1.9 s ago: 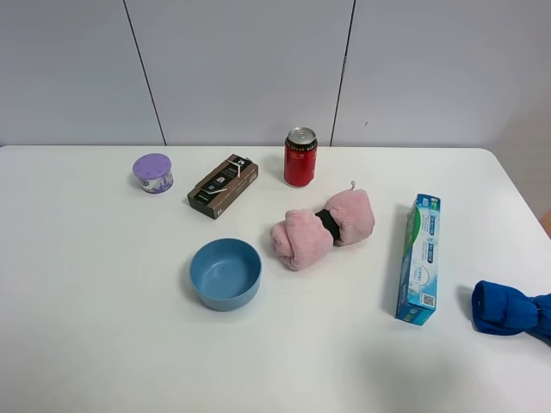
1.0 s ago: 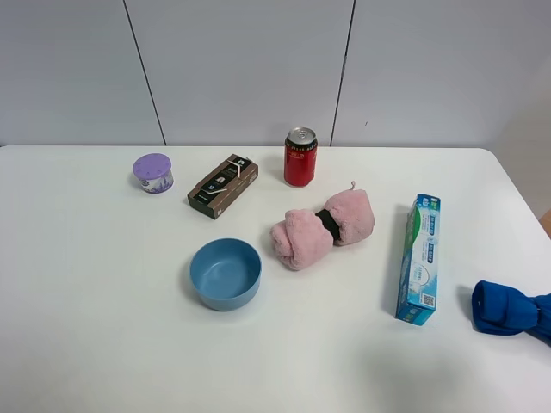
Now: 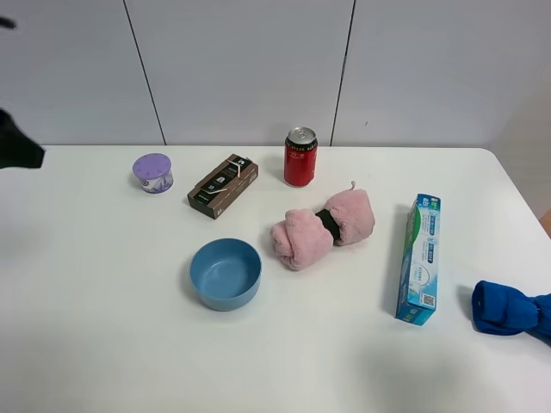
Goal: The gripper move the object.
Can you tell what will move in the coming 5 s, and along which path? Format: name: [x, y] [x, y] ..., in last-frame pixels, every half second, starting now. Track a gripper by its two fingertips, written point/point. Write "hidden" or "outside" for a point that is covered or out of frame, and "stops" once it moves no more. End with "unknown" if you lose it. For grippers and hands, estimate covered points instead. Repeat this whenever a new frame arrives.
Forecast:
rolled pink towel with black band: [323, 228] [323, 228] [323, 228] [323, 228] [323, 228] [323, 228] [323, 229] [321, 223] [303, 154] [181, 149] [99, 219]
black robot gripper: [2, 163]/[36, 165] [164, 155]/[201, 163] [256, 182]/[285, 193] [307, 202]/[331, 215] [314, 217]/[335, 232] [319, 220]/[339, 240] [321, 226]/[335, 247] [318, 222]/[331, 241] [297, 157]/[311, 177] [186, 146]/[201, 165] [109, 212]/[121, 229]

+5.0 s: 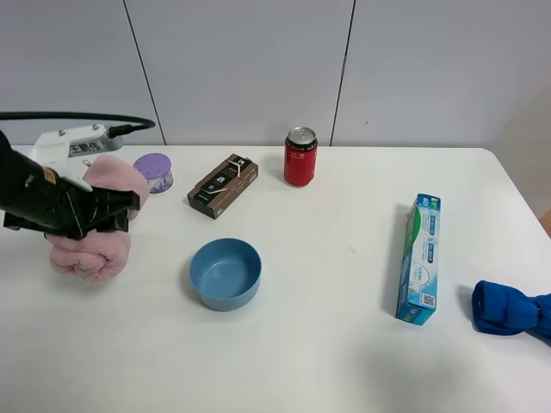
rolled pink towel with black band: [99, 219] [113, 238] [120, 252] stops
black robot gripper: [109, 212]/[121, 229] [123, 230]/[128, 248] [131, 243]/[135, 263] [125, 229]/[129, 250] [73, 206]/[96, 211] outside outside outside outside outside outside

